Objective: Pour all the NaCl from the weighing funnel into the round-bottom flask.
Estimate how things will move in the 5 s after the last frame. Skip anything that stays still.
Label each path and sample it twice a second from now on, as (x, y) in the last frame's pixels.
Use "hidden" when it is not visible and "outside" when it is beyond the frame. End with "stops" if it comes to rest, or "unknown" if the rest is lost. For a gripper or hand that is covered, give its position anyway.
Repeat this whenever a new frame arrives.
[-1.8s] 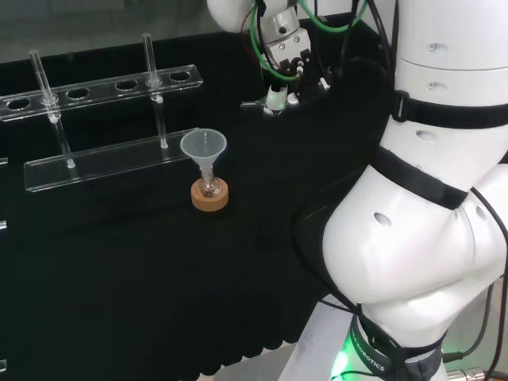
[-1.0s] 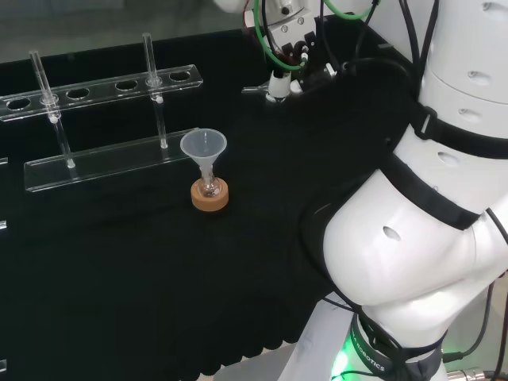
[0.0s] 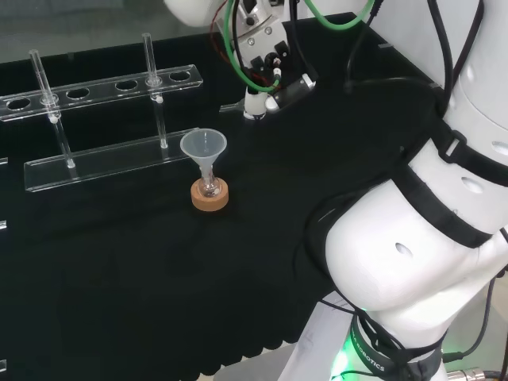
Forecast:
glass weighing funnel: (250, 104) (246, 109) (243, 115) (239, 120) (236, 120) (234, 121) stops
robot's hand: (265, 116) (258, 124) (254, 128) (256, 129) (254, 129) (252, 128) (251, 126) (251, 124) (252, 124) (251, 123) (248, 121)

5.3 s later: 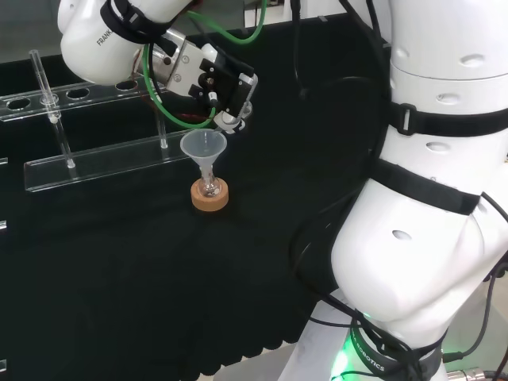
robot's hand: (247, 119) (247, 118) (247, 116) (248, 115) (246, 114) (245, 113) (243, 114) stops

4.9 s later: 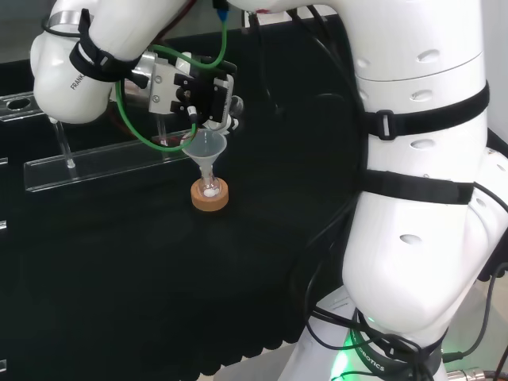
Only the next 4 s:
glass weighing funnel: (224, 118) (223, 118) (222, 117) (222, 116) (224, 114) (226, 110) (233, 106) (250, 94) (253, 96)
robot's hand: (240, 113) (235, 112) (235, 110) (237, 109) (239, 111) (242, 110) (248, 111) (265, 104) (268, 108)

